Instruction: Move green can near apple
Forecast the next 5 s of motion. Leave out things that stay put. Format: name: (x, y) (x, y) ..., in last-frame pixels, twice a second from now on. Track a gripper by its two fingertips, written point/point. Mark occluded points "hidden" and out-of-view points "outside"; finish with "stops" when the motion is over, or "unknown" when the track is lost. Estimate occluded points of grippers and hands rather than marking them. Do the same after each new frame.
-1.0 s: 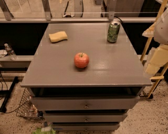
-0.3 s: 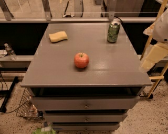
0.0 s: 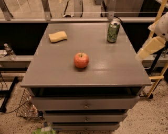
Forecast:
green can: (113, 32) (113, 32) (113, 32) (113, 32) (113, 32) (113, 32) (113, 32) (109, 32) (111, 30) (113, 30) (110, 34)
robot gripper: (137, 58)/(149, 28) (131, 48)/(148, 27) (128, 47)/(146, 28) (120, 38)/(134, 28) (112, 32)/(123, 25) (106, 30)/(116, 21) (102, 30)/(113, 20) (104, 29)/(109, 23) (106, 27)/(111, 21) (108, 28)/(112, 21) (106, 32)/(110, 24)

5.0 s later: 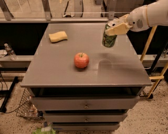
green can: (110, 34) (110, 37) (107, 41) (100, 46) (96, 50) (95, 50) (94, 51) (100, 53) (119, 60) (120, 62) (120, 63)
robot gripper: (106, 32)/(110, 24) (106, 36)/(110, 27) (103, 39)/(107, 31) (96, 45)/(99, 36) (92, 49)/(96, 40) (91, 49)/(95, 40) (90, 49)/(94, 40) (91, 51)/(94, 38) (93, 56)/(96, 32) (105, 59)/(109, 32) (117, 64)/(123, 35)

